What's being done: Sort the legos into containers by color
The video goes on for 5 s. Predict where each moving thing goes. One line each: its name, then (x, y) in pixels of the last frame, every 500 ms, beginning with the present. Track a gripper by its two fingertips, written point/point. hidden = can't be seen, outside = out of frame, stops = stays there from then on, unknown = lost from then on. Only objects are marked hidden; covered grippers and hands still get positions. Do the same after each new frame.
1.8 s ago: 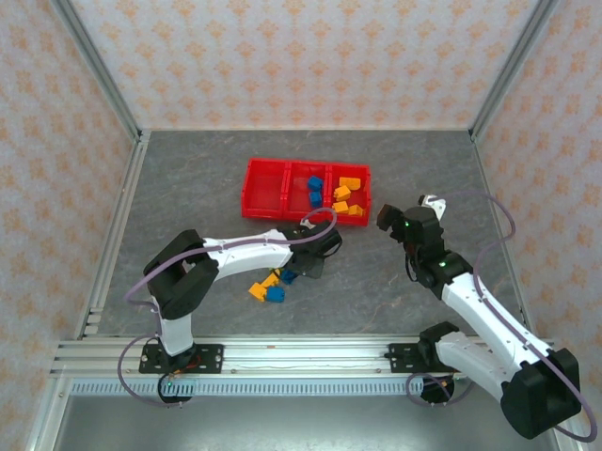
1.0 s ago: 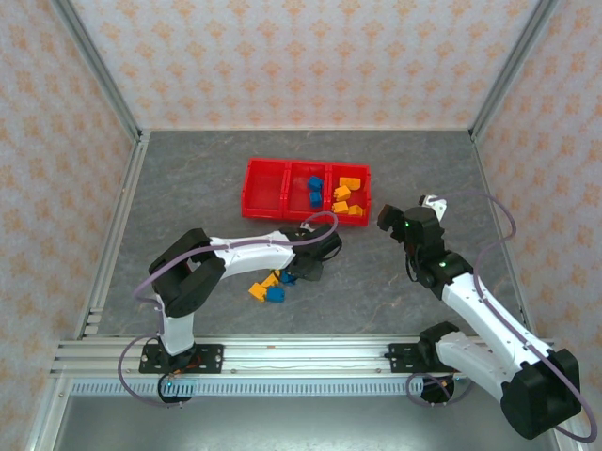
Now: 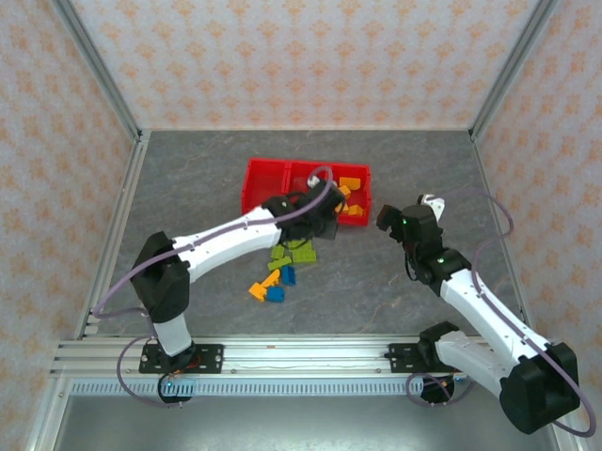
orange square brick: (258, 291) (258, 291) (258, 291) (258, 291) (258, 291) (258, 291) hidden hidden hidden hidden (259, 272)
robot's left gripper: (322, 221)/(328, 222) (307, 180)/(313, 181) (293, 176)/(300, 177) (285, 176)/(309, 179) (261, 192)/(296, 194) (269, 257)/(299, 263) (270, 294)/(297, 297) (259, 306)/(289, 308) (265, 286)/(295, 284) (268, 279)/(297, 278) (266, 294)/(291, 295)
robot's right gripper: (390, 210)/(422, 224) (393, 210)/(425, 224) (386, 215)/(417, 228) (386, 218)/(419, 230) (381, 220)/(413, 231) (350, 239)/(378, 244) (350, 243)/(377, 247) stops

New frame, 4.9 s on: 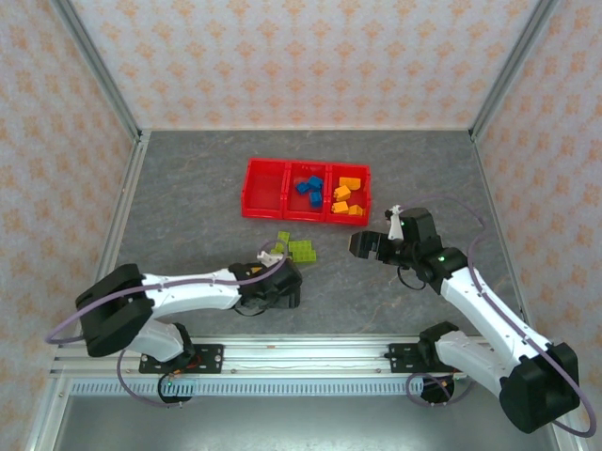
robot's left gripper: (265, 293)/(292, 294) (267, 293)/(283, 294) (275, 278)/(288, 278) (290, 217)/(304, 216) (304, 190)/(317, 191) (294, 191)/(316, 194) (275, 181)/(309, 184) (257, 236)/(292, 239) (267, 273)/(299, 277) (278, 280)/(305, 284) (281, 274)/(300, 275)
robot's right gripper: (353, 243)/(381, 247) (354, 242)/(382, 247) (359, 238)/(388, 243) (374, 226)/(404, 234) (377, 227)/(407, 234) (375, 228)/(405, 236) (375, 229)/(405, 236) (371, 231)/(401, 239) stops

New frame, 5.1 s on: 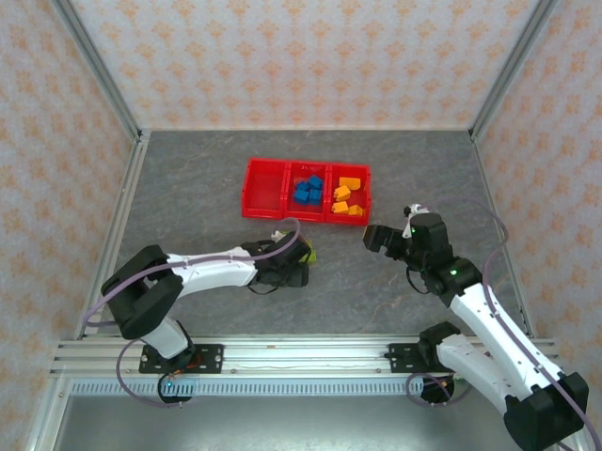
robot's left gripper: (284, 274)/(302, 275) (293, 273)/(303, 273) (299, 262)/(306, 262) (300, 181)/(307, 181) (300, 185)/(306, 187) (297, 171)/(314, 173) (269, 180)/(302, 186) (248, 231)/(280, 234) (250, 264)/(279, 265) (250, 270)/(276, 269) (250, 273)/(263, 271)
robot's right gripper: (370, 231)/(401, 238) (370, 231)/(400, 238) (373, 229)/(404, 236) (380, 223)/(411, 231) stops

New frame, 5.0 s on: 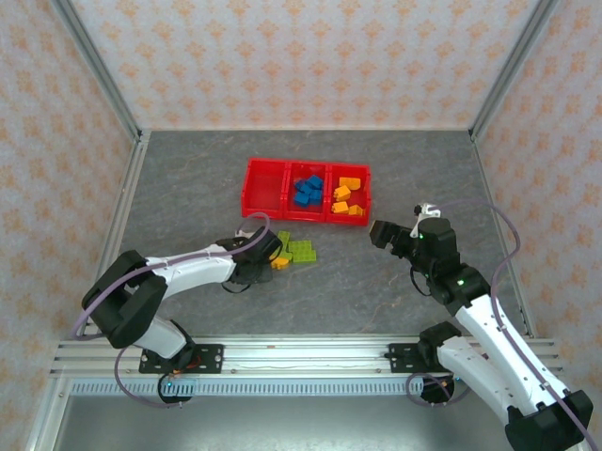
robot's left gripper: (250, 273)/(263, 271) (250, 265)/(261, 264) (290, 192)/(302, 192) (339, 181)/(350, 182) (330, 182)/(360, 189) (293, 192)/(327, 198) (267, 246)/(300, 254) (263, 261)/(294, 269) (254, 254)/(280, 258) stops
robot's right gripper: (378, 224)/(409, 232) (378, 224)/(409, 232) (382, 223)/(413, 231) (415, 215)/(446, 230) (422, 215)/(452, 232) (417, 216)/(448, 233) stops

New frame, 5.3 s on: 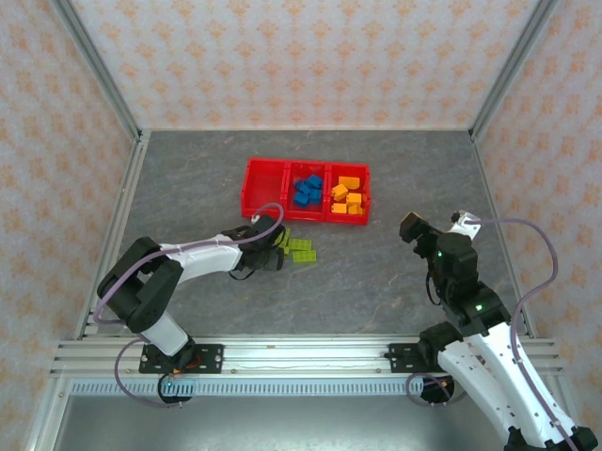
robot's left gripper: (257, 256)/(276, 259) (257, 256)/(275, 259) (259, 229)/(278, 229) (307, 174)/(326, 175) (337, 177)/(355, 177) (336, 178)/(357, 178) (322, 163)/(355, 166) (300, 198)/(332, 209) (267, 231)/(300, 240) (257, 239)/(289, 246) (261, 245)/(289, 251)

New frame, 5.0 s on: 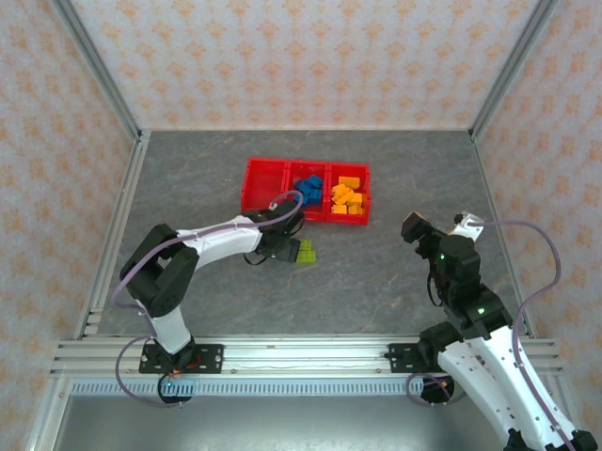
robot's left gripper: (262, 245)/(289, 251) (261, 246)/(282, 250) (258, 249)/(277, 251) (247, 216)/(267, 216) (250, 187)/(269, 186) (245, 185)/(274, 183) (240, 198)/(271, 194) (255, 216)/(287, 215) (260, 225)/(292, 224) (264, 235)/(290, 234) (266, 233)/(286, 232)

